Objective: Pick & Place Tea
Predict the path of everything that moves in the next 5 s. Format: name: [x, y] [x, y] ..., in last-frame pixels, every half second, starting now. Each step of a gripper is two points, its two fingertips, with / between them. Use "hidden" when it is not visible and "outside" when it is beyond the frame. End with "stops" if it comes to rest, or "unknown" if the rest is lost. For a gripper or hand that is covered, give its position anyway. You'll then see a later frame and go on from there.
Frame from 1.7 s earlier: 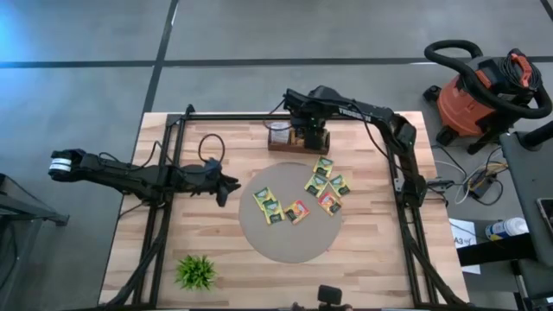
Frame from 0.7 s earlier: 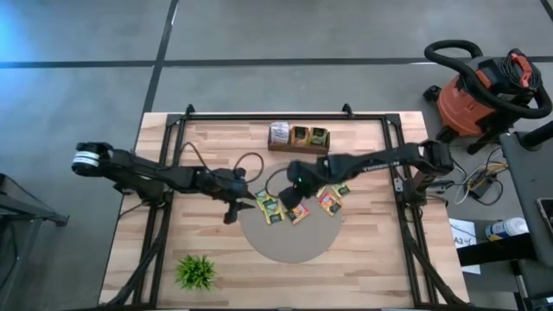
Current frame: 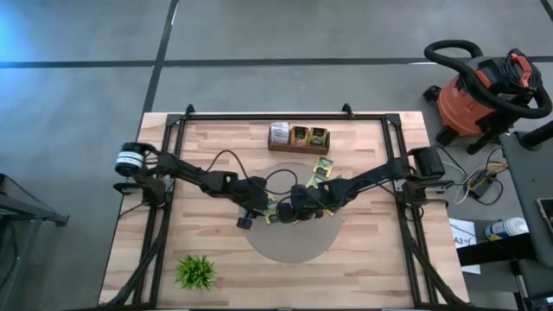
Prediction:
green tea packet: [264, 199] [264, 199] [266, 202] [269, 204] [271, 206] stops
round grey mat: [290, 213] [291, 213] [293, 216] [295, 220] [297, 224] stops
red and yellow tea packet: [296, 212] [297, 212] [299, 215] [301, 219] [303, 223] [303, 224] [303, 225] [302, 225] stops
red and yellow tea packet: [329, 203] [330, 204] [333, 211] [337, 219] [341, 227] stops
green tea packet: [316, 184] [317, 184] [322, 190] [327, 198] [333, 206] stops
robot's left gripper: [267, 210]/[265, 216] [268, 210]/[267, 217] [273, 209]/[273, 215] [270, 216]/[270, 222] [275, 216]/[275, 222] stops
robot's right gripper: [282, 219]/[289, 219] [280, 218]/[288, 218] [281, 218]/[287, 217] [282, 218]/[289, 218] [284, 228]/[289, 227] [291, 220]/[291, 220] [297, 217]/[298, 217] [289, 224]/[297, 222] [286, 224]/[292, 223] [289, 222]/[289, 222] [290, 221]/[293, 220]

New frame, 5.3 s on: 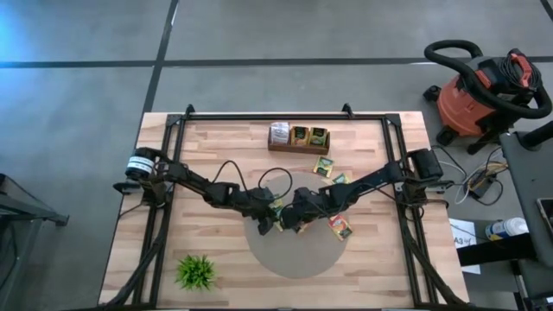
green tea packet: [282, 219] [280, 214] [279, 210] [278, 206] [282, 205] [282, 204] [283, 203] [283, 204] [285, 203] [290, 192] [292, 182]
robot's left gripper: [276, 217]/[278, 222] [277, 216]/[279, 221] [281, 214]/[283, 219] [283, 201]/[283, 208] [289, 204]/[288, 211] [288, 202]/[288, 209] [290, 201]/[290, 208] [290, 202]/[290, 203] [289, 200]/[289, 200] [292, 193]/[292, 193] [292, 185]/[292, 185]
robot's right gripper: [288, 220]/[292, 219] [289, 220]/[289, 220] [292, 200]/[292, 199] [294, 208]/[294, 208] [291, 203]/[291, 203] [289, 204]/[289, 204] [284, 203]/[284, 203] [282, 201]/[282, 201] [295, 197]/[295, 188] [295, 195]/[295, 185] [295, 183]/[296, 182]

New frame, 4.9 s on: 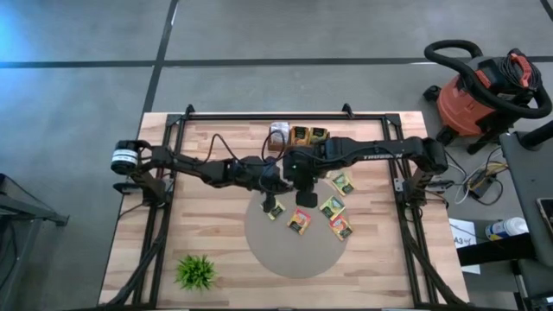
green tea packet: [291, 185] [294, 171] [305, 151] [314, 136] [316, 136] hidden [319, 136] stops
red and yellow tea packet: [340, 227] [340, 227] [340, 227] [340, 227] [340, 227] [340, 227] [340, 227] [340, 227] [345, 232] [342, 245] [343, 247]
green tea packet: [332, 207] [332, 207] [332, 207] [332, 207] [332, 207] [332, 207] [332, 207] [332, 207] [338, 212] [339, 224] [339, 226]
robot's left gripper: [292, 189]/[292, 189] [290, 173]/[291, 177] [281, 156]/[284, 161] [275, 144]/[279, 148] [270, 149]/[274, 153] [262, 166]/[265, 172] [264, 197]/[263, 204] [266, 206]/[264, 212] [270, 208]/[270, 214] [274, 203]/[275, 209] [274, 205]/[275, 211]
robot's right gripper: [295, 187]/[295, 183] [299, 169]/[299, 169] [322, 136]/[322, 136] [320, 138]/[320, 138] [319, 137]/[319, 136] [316, 142]/[318, 135] [294, 194]/[299, 189] [286, 209]/[292, 208] [287, 210]/[294, 209] [282, 209]/[287, 208] [285, 195]/[285, 195]

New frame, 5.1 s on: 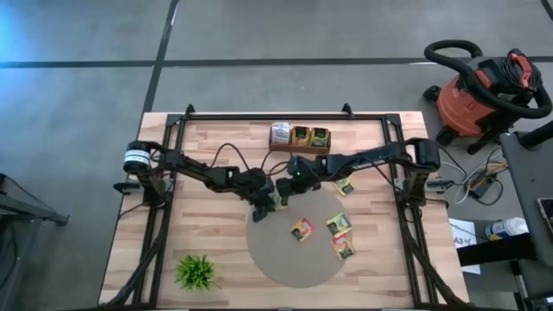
robot's left gripper: [275, 205]/[275, 211] [281, 201]/[281, 207] [279, 186]/[281, 193] [277, 185]/[278, 192] [275, 186]/[277, 192] [273, 184]/[276, 190] [273, 182]/[275, 188] [276, 179]/[279, 185] [286, 165]/[289, 172] stops
robot's right gripper: [284, 192]/[284, 192] [285, 186]/[285, 186] [310, 141]/[310, 141] [315, 135]/[315, 135] [312, 137]/[312, 137] [317, 138]/[317, 137] [316, 140]/[316, 140] [308, 145]/[308, 145] [299, 169]/[299, 169] [294, 168]/[294, 168] [292, 168]/[292, 168]

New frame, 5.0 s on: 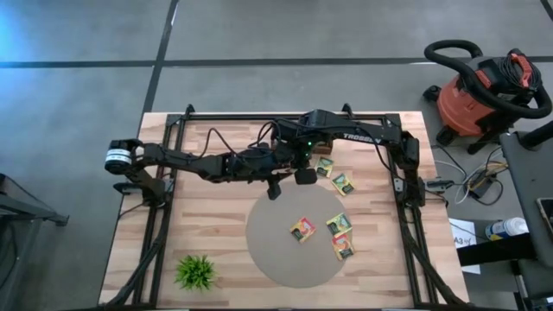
green tea packet: hidden hidden hidden hidden hidden [288, 158] [287, 158] [288, 157] [296, 149] stops
robot's left gripper: [289, 167]/[291, 173] [290, 168]/[290, 168] [288, 163]/[288, 163] [287, 158]/[287, 158] [287, 157]/[287, 157] [282, 162]/[282, 162] [284, 160]/[284, 160] [280, 158]/[280, 158] [286, 151]/[286, 151] [289, 153]/[289, 153] [292, 153]/[292, 153]
robot's right gripper: [292, 168]/[292, 168] [288, 165]/[287, 165] [287, 158]/[286, 149] [287, 146]/[286, 136] [293, 147]/[292, 136] [294, 153]/[294, 140] [296, 147]/[296, 136] [300, 140]/[301, 128] [308, 145]/[309, 133] [305, 152]/[305, 141] [305, 150]/[305, 144]

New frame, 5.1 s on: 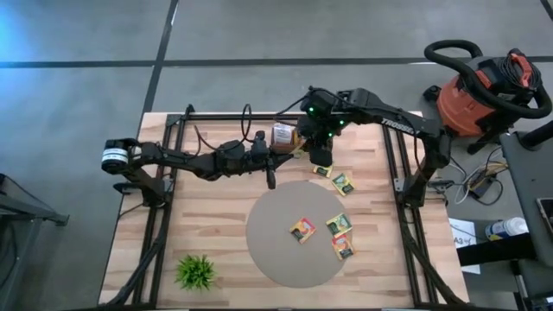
green tea packet: [298, 149] [299, 159] [300, 169] [300, 174] [300, 175] [299, 175] [299, 175] [300, 175] [301, 168] [302, 157] [303, 147]
robot's left gripper: [292, 154]/[292, 154] [291, 159]/[291, 160] [290, 158]/[291, 159] [295, 180]/[295, 181] [298, 187]/[298, 188] [296, 182]/[296, 183] [295, 181]/[296, 182] [294, 182]/[295, 184] [295, 182]/[295, 184] [293, 181]/[294, 182] [281, 165]/[282, 166]
robot's right gripper: [306, 150]/[306, 146] [307, 146]/[307, 146] [309, 145]/[309, 145] [312, 167]/[312, 166] [305, 172]/[308, 167] [303, 172]/[308, 167] [304, 171]/[309, 168] [306, 168]/[312, 166] [301, 171]/[306, 169] [300, 165]/[300, 165] [299, 151]/[299, 151]

